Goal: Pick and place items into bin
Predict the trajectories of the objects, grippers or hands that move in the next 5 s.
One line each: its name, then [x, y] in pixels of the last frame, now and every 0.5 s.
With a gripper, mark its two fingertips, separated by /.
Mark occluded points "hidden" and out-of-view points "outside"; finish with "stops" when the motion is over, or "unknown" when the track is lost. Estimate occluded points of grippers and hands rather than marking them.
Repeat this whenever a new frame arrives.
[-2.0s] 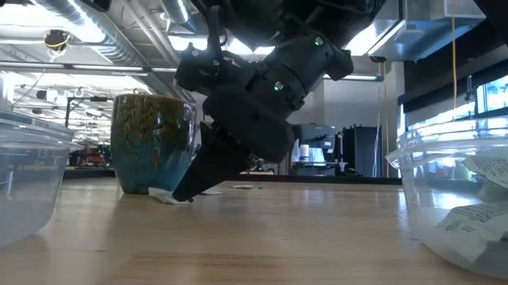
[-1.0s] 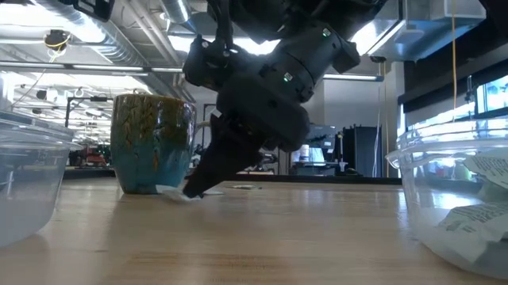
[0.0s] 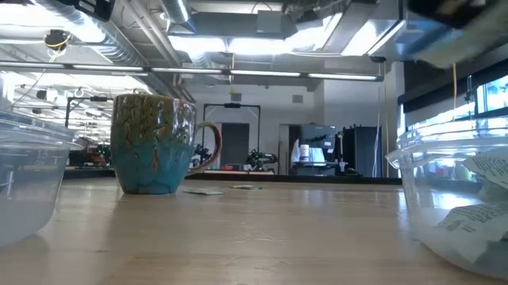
white paper packet: [456, 45] hidden [498, 190] [498, 183] [498, 177] stops
pale green packet: [204, 192] [204, 192] [204, 192] [204, 192] [204, 192] [204, 192] [204, 192] [204, 190] [204, 188] [216, 164] [377, 133]
robot's right gripper: outside outside outside outside [489, 0]/[457, 35] [255, 85]/[255, 91] [214, 156]/[218, 156] [213, 183]/[217, 182] [219, 192]/[220, 192] [232, 163]/[232, 163] [377, 74]/[377, 74]

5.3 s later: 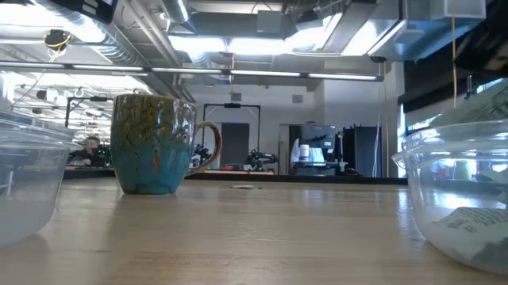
pale green packet: [473, 114] [476, 151] [479, 167] [480, 177] [479, 186] stops
robot's right gripper: outside outside outside outside outside/[483, 94] [336, 19]/[331, 31] [277, 90]/[278, 92] [236, 155]/[240, 154] [247, 178]/[251, 177] [254, 184]/[258, 182] [259, 186]/[259, 186]

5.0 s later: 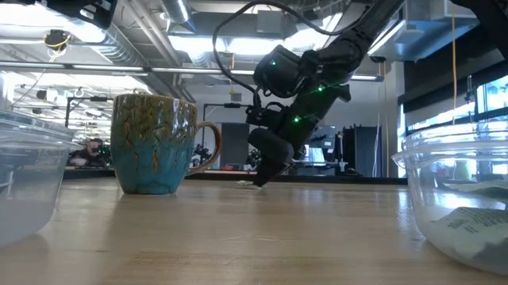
robot's right gripper: [259, 186]/[259, 186] [262, 150]/[262, 150] [273, 36]/[273, 36] outside outside outside outside outside/[294, 16] outside/[297, 22] stops

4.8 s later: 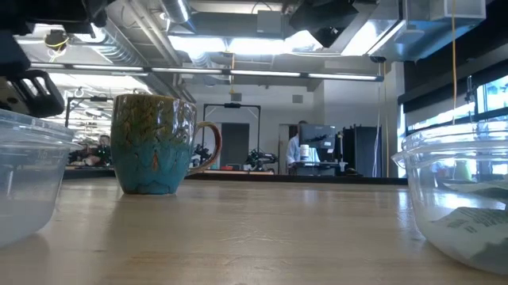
robot's left gripper: outside outside outside outside [115, 4]/[112, 1] [120, 40]/[117, 38] [130, 63]/[129, 62] [132, 67]/[131, 66] stops
robot's right gripper: [309, 0]/[297, 23] outside/[296, 10] [331, 6]/[324, 19] [378, 45]/[372, 53] [395, 60]/[388, 69] [403, 67]/[395, 76] stops

